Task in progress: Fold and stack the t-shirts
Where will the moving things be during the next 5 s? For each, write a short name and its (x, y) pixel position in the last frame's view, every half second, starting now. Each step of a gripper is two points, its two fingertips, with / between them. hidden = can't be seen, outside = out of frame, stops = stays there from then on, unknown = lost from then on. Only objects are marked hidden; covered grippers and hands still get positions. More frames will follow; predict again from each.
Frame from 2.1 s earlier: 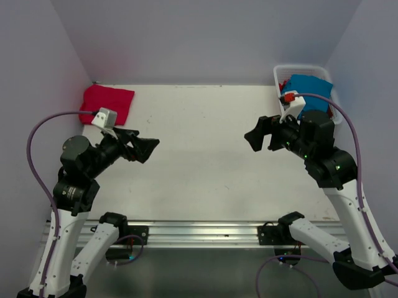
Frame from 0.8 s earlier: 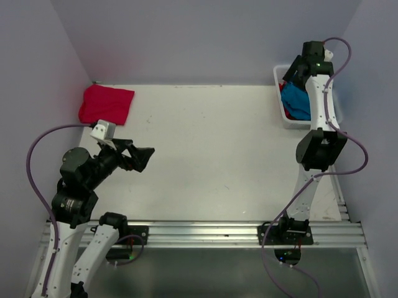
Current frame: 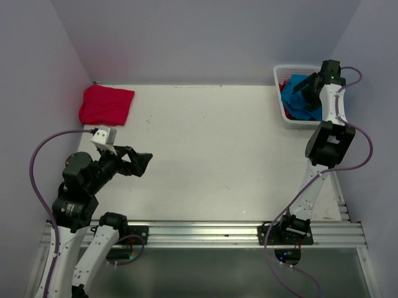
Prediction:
blue t-shirt: (306, 97) (306, 97) (306, 97) (306, 97) (304, 97) (293, 101) (235, 125) (189, 146) (207, 150) (201, 162) (201, 166)
robot's left gripper: (131, 148)/(152, 153) (131, 150)/(152, 154) (132, 150)/(152, 154) (132, 150)/(152, 154) (134, 150)/(153, 154) (135, 151)/(154, 155) (130, 144)/(150, 149) (122, 140)/(144, 145) stops
robot's right gripper: (295, 93)/(304, 107) (298, 96)/(305, 105) (297, 104)/(305, 116) (300, 108)/(301, 109) (301, 104)/(301, 104) (283, 79)/(283, 79) (207, 104)/(207, 104) (205, 94)/(205, 94) (205, 99)/(205, 99) (200, 131)/(200, 131) (182, 147)/(195, 138)

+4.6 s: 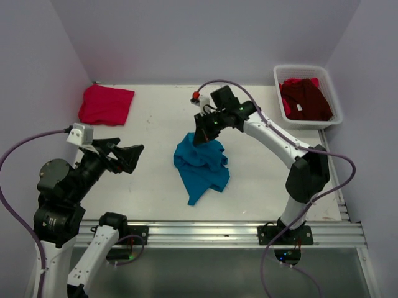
robot's left gripper: (121, 138)/(142, 143) (121, 138)/(142, 143) (144, 144)/(163, 148) (189, 138)/(207, 150) (202, 138)/(215, 155) (223, 132)/(232, 151) (223, 144)/(230, 162) (222, 152)/(228, 169) (222, 154)/(229, 171) (223, 158)/(227, 169) (225, 163)/(226, 166)
robot's right gripper: (194, 143)/(194, 143) (183, 144)/(197, 135) (236, 123)/(262, 125) (256, 142)/(282, 146) (263, 147)/(289, 152) (263, 148)/(289, 152) (264, 149)/(290, 153) (264, 149)/(290, 153) stops

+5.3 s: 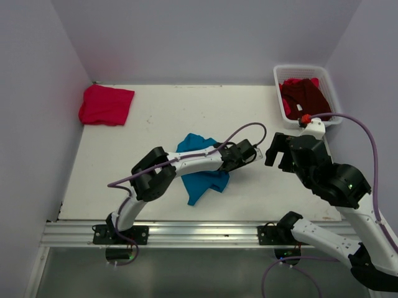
blue t-shirt: (201, 166) (202, 151) (202, 137) (178, 125) (173, 128) (182, 137) (177, 138) (176, 141) (171, 146) (158, 158) (156, 165)
robot's left gripper: (226, 163)/(226, 163) (228, 134)/(228, 134) (195, 69)/(195, 69) (152, 60)/(152, 60) (154, 64)/(154, 64) (170, 73)/(170, 73) (156, 81)/(156, 81) (155, 83)/(155, 83) (157, 84)/(157, 84) (161, 85)/(161, 85) (164, 87)/(164, 87)
robot's right gripper: (266, 151)/(291, 155) (266, 151)/(291, 155) (263, 150)/(287, 154) (240, 154)/(264, 155) (210, 165)/(230, 163) (181, 166)/(200, 160) (201, 160)/(203, 160) (198, 161)/(198, 161) (177, 175)/(177, 175) (158, 216)/(158, 216) (162, 198)/(162, 198)

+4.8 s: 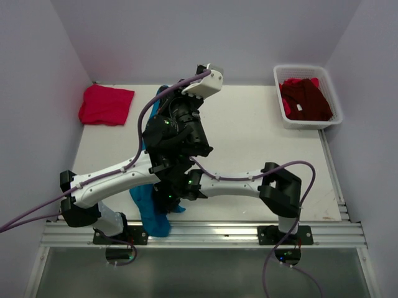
blue t-shirt: (154, 166) (158, 161) (160, 159) (169, 152) (169, 153) (169, 153) (175, 155) (191, 160) (197, 164) (207, 167) (208, 168)
robot's left gripper: (164, 87)/(164, 87) (164, 88)/(164, 88) (165, 90)/(165, 90) (169, 93)/(169, 93) (169, 95)/(169, 95) (167, 96)/(167, 96) (165, 98)/(165, 98) (156, 112)/(156, 112) (148, 123)/(148, 123) (168, 119)/(168, 119) (173, 115)/(173, 115)
robot's right gripper: (161, 211)/(161, 211) (178, 187)/(182, 184) (178, 187)/(192, 177) (186, 161)/(188, 160) (182, 170)/(195, 161) (187, 160)/(187, 160) (199, 146)/(199, 146) (236, 134)/(236, 134) (251, 140)/(251, 140) (255, 134)/(255, 134) (257, 137)/(257, 137)

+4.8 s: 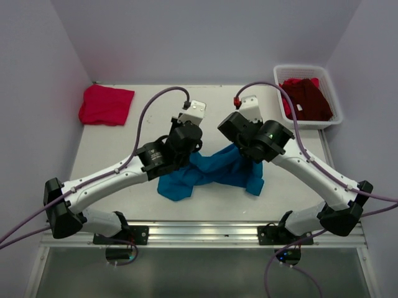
blue t-shirt: (210, 170) (204, 162) (199, 159) stops
robot's left gripper: (182, 123)/(182, 123) (139, 105)/(139, 105) (125, 115)/(125, 115) (125, 119)/(125, 119) (126, 122)/(126, 122) (127, 124)/(127, 124) stops
robot's right gripper: (256, 138)/(256, 138) (261, 137)/(261, 137) (243, 141)/(243, 141) (232, 134)/(243, 132) (233, 132)/(244, 132) (229, 149)/(234, 149) (230, 150)/(236, 150) (230, 141)/(238, 141) (233, 150)/(241, 149) (234, 148)/(238, 147) (237, 145)/(237, 145)

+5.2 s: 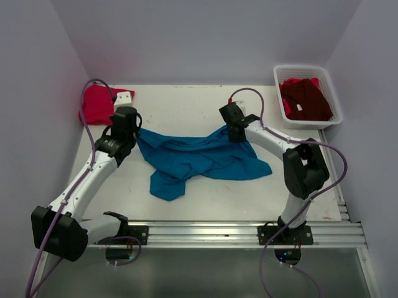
blue t-shirt: (200, 159) (199, 160) (199, 160) (197, 150) (191, 138) (191, 139) (192, 141) (189, 113) (199, 137) (200, 163) (194, 158)
robot's left gripper: (128, 126)/(128, 126) (128, 127)/(128, 127) (128, 127)/(128, 127) (123, 109)/(123, 109) (105, 79)/(105, 79) (93, 73)/(93, 73) (107, 62)/(107, 62) (121, 63)/(121, 63) (65, 88)/(65, 88) (88, 79)/(88, 79) (110, 72)/(110, 72)
robot's right gripper: (238, 139)/(238, 139) (237, 142)/(239, 142) (239, 142)/(239, 142) (257, 110)/(257, 110) (278, 100)/(278, 100) (293, 97)/(293, 97) (276, 78)/(276, 78) (273, 80)/(273, 80) (329, 89)/(329, 89) (310, 94)/(310, 94) (288, 85)/(288, 85)

